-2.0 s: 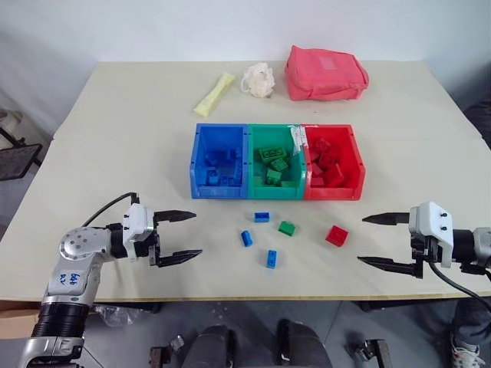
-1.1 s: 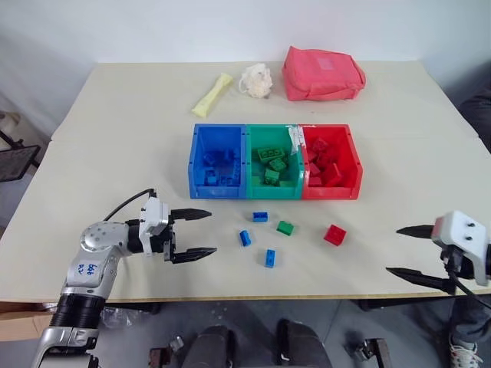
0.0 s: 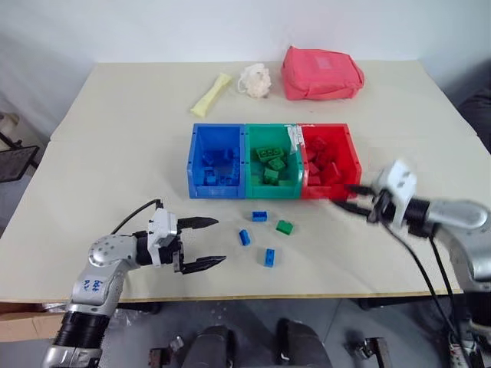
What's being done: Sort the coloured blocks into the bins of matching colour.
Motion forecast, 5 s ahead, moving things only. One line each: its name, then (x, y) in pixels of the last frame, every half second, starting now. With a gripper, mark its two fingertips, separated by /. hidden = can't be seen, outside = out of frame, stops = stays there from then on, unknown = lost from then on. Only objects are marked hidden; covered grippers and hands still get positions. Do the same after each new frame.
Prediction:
red block: (338, 193) (317, 165) (317, 165) (317, 165) (317, 165) (317, 165) hidden (314, 165) stops
green block: (287, 228) (287, 228) (287, 228) (287, 228) (287, 228) (283, 212) (272, 181) (271, 177) (273, 178) stops
left gripper: (219, 222)/(226, 257) (224, 214)/(231, 249) (220, 215)/(226, 249) (216, 215)/(222, 249) (212, 222)/(218, 258) (213, 217)/(219, 252) (215, 203)/(224, 238) (217, 212)/(224, 247) (215, 224)/(218, 262) (214, 228)/(219, 267) (213, 228)/(220, 266)
right gripper: (344, 186)/(331, 200) (343, 133)/(319, 161) (364, 211)/(354, 246) (313, 208)/(303, 241) (288, 216)/(280, 239) (280, 205)/(276, 215) (286, 150)/(270, 176) (302, 188)/(294, 224) (313, 221)/(311, 260) (286, 235)/(284, 266) (265, 245)/(263, 263)

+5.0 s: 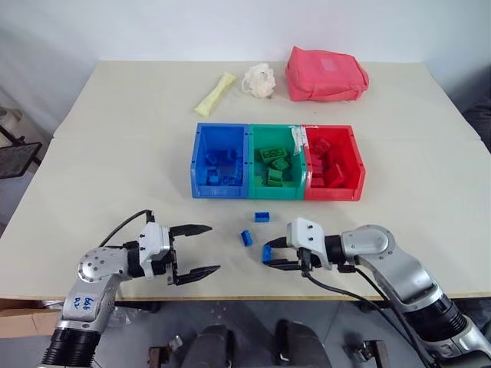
blue block: (267, 254) (244, 199) (226, 174) (219, 164) (219, 164) (219, 164) (219, 164) (216, 165) (213, 162) (216, 158) (222, 157)
blue block: (261, 217) (259, 217) (259, 217) (259, 217) (259, 217) (258, 217) (251, 207) (227, 158) (199, 161) (199, 159) (205, 157)
left gripper: (213, 228)/(220, 266) (200, 198)/(221, 229) (206, 201)/(224, 233) (213, 211)/(224, 245) (217, 220)/(224, 256) (215, 226)/(224, 262) (211, 224)/(222, 259) (197, 206)/(215, 237) (197, 212)/(214, 244) (206, 227)/(218, 262) (216, 227)/(229, 261)
right gripper: (265, 245)/(263, 263) (254, 196)/(248, 219) (259, 187)/(251, 221) (280, 205)/(274, 239) (291, 211)/(281, 242) (268, 208)/(258, 232) (254, 204)/(249, 213) (231, 152)/(225, 164) (243, 156)/(233, 188) (278, 189)/(274, 227) (311, 209)/(311, 246)

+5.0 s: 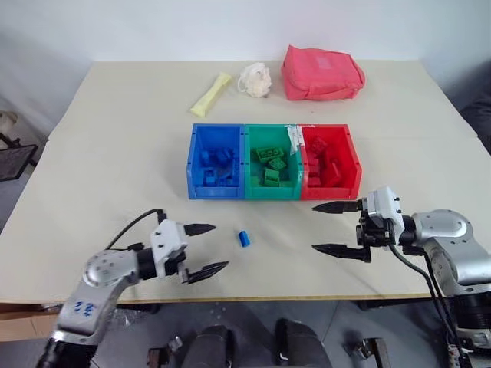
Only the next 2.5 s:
blue block: (244, 238) (247, 238) (239, 229) (229, 192) (223, 172) (219, 160)
left gripper: (216, 227)/(229, 261) (255, 222)/(264, 247) (248, 220)/(254, 234) (223, 191)/(232, 211) (198, 183)/(209, 208) (172, 179)/(186, 208)
right gripper: (311, 209)/(311, 246) (310, 210)/(306, 247) (320, 207)/(312, 243) (333, 192)/(324, 229) (349, 181)/(338, 217) (364, 178)/(354, 214)

